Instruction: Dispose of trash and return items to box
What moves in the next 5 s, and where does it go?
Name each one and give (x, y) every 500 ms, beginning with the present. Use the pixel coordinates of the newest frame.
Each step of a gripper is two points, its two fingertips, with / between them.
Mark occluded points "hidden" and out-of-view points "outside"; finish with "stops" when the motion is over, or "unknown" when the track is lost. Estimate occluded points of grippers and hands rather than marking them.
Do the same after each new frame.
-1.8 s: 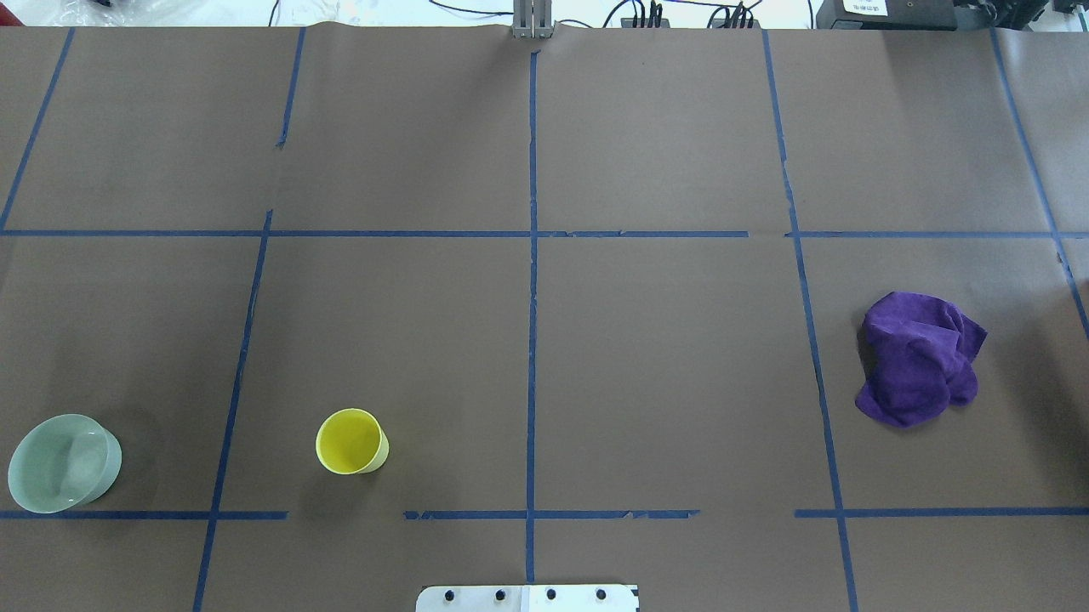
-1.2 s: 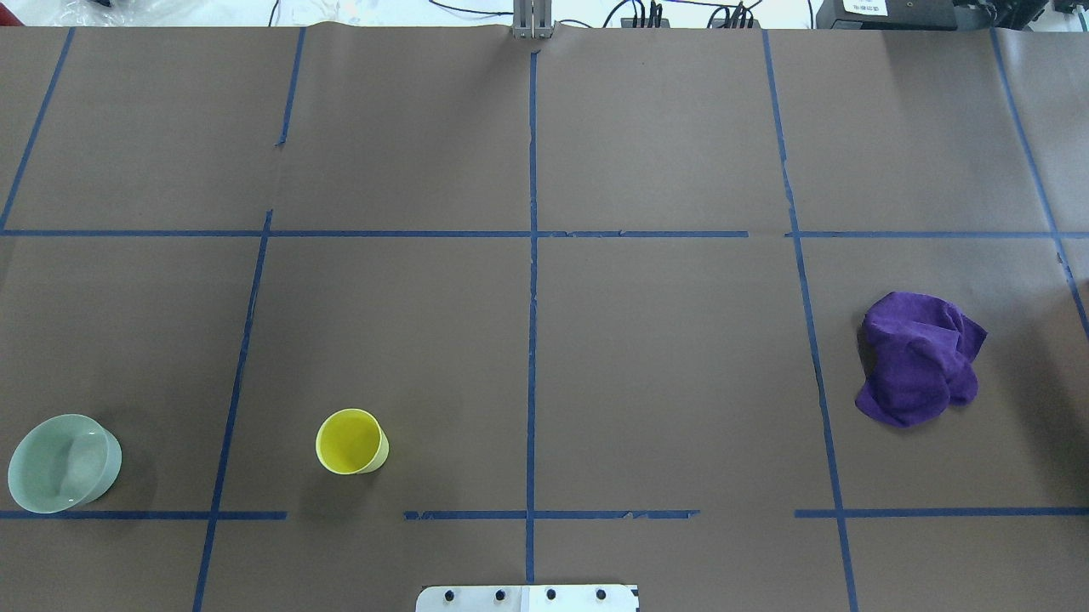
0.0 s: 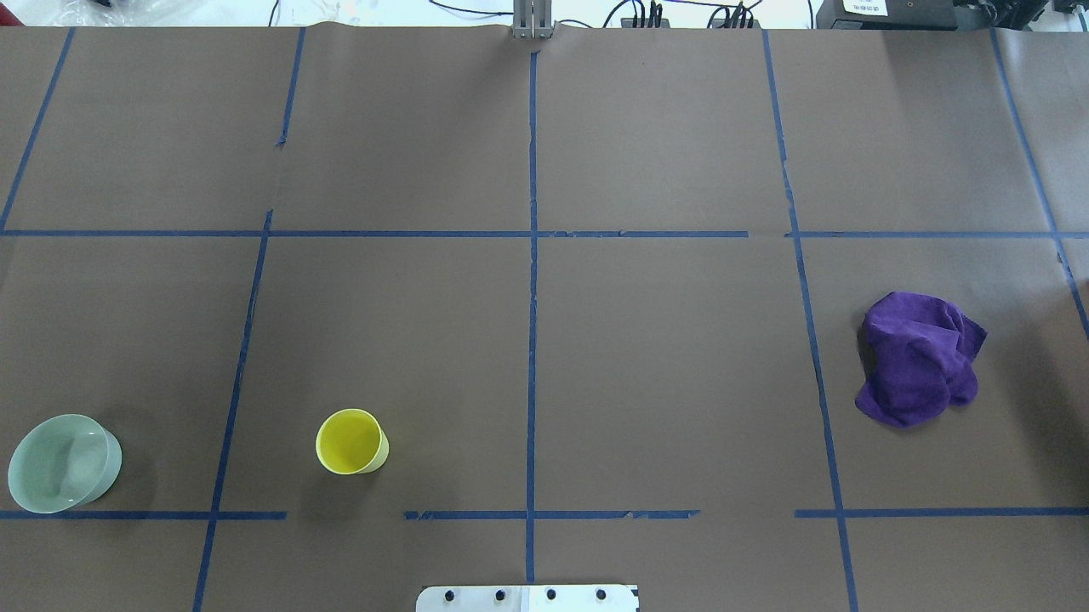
yellow cup: (352, 442) (352, 442) (352, 442) (352, 442) (352, 442) (352, 442) (352, 442) (352, 442) (299, 394) (230, 333) (162, 272)
robot's left gripper: outside outside/(3, 203) (111, 253)/(175, 258) (251, 412)/(320, 408) (269, 473)/(341, 463) (280, 467)/(352, 457) (287, 465)/(357, 455) (306, 461)/(364, 454) (335, 457)/(347, 456) (323, 391)/(326, 390) (160, 277)/(163, 277)

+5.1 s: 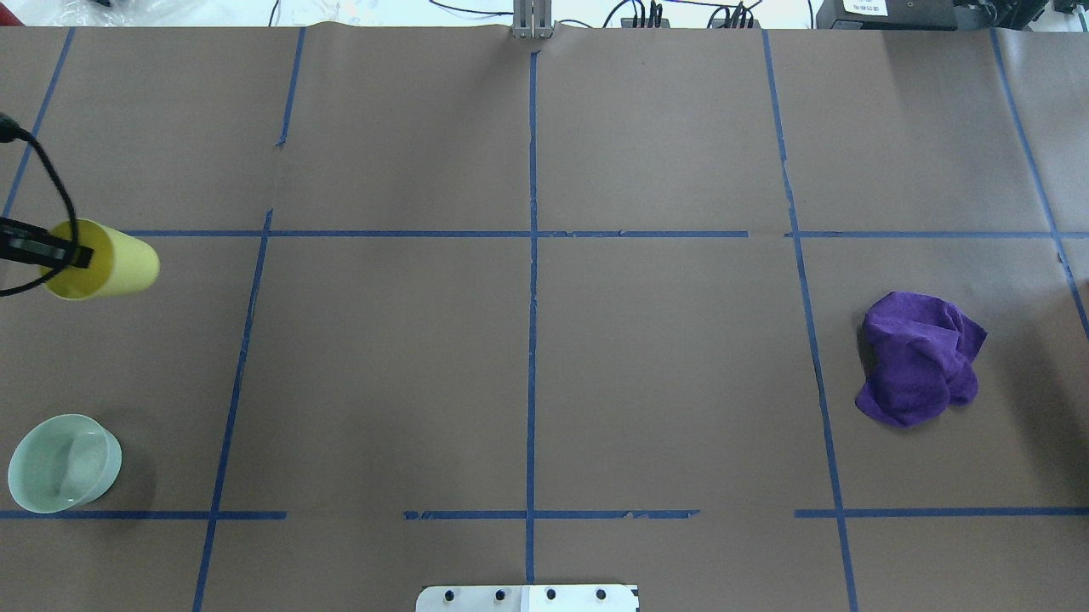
robot's left gripper: (96, 259)/(99, 260) outside outside outside outside outside outside outside outside outside outside
robot's right gripper: outside outside outside outside outside outside (1066, 271)/outside (955, 329)/(1009, 331) (875, 369)/(931, 378) (891, 381)/(923, 386) (916, 384)/(918, 385)

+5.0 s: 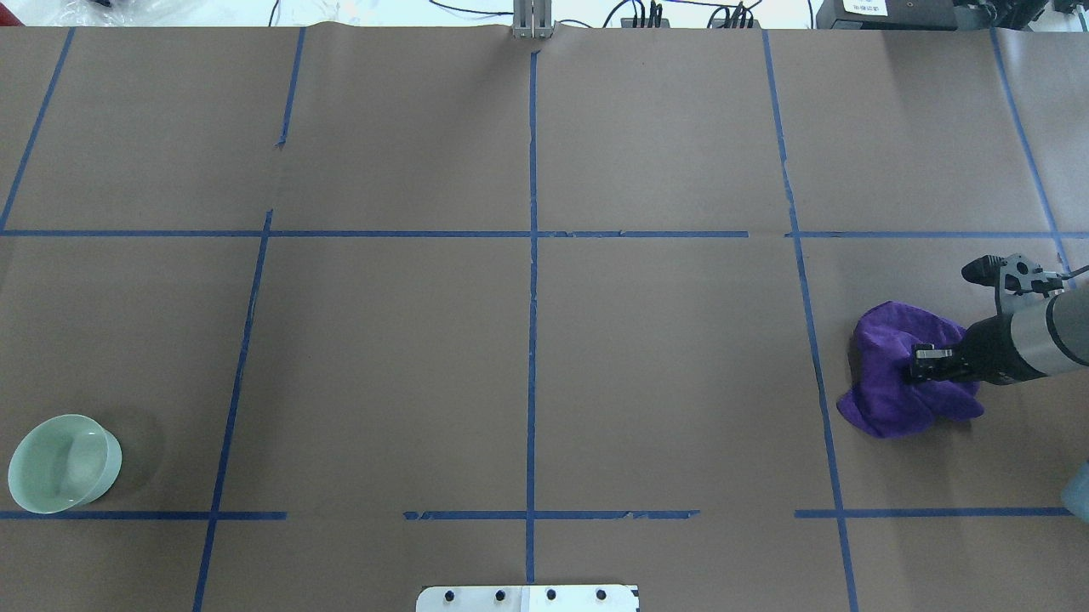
purple cloth: (907, 371) (951, 332) (1036, 275) hidden hidden hidden hidden hidden hidden hidden hidden
robot's left gripper: outside outside outside outside outside outside outside/(18, 347) outside/(46, 421) outside/(56, 454) (3, 446)/(58, 463) (23, 450)/(64, 463)
robot's right gripper: (916, 384)/(918, 385) (1016, 303)/(1017, 304) outside outside outside outside outside outside outside outside outside

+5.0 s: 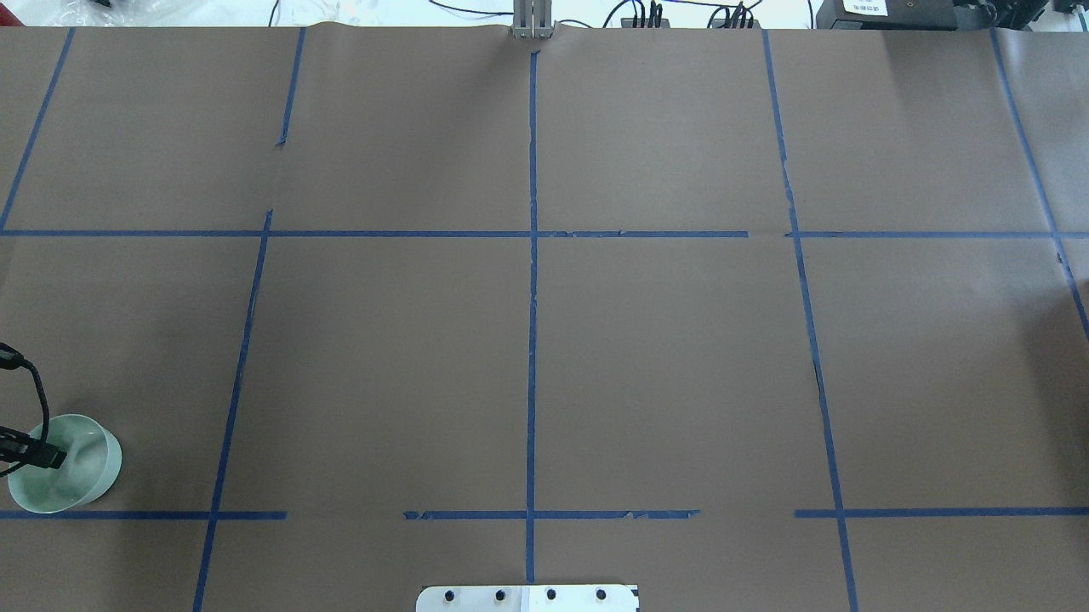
pale green bowl: (65, 462) (67, 462) (73, 450) (18, 404) hidden hidden hidden hidden hidden hidden hidden
robot's left gripper: (23, 450)/(64, 463) (53, 455)/(59, 457) (62, 446)/(65, 447) outside outside outside outside outside outside outside outside

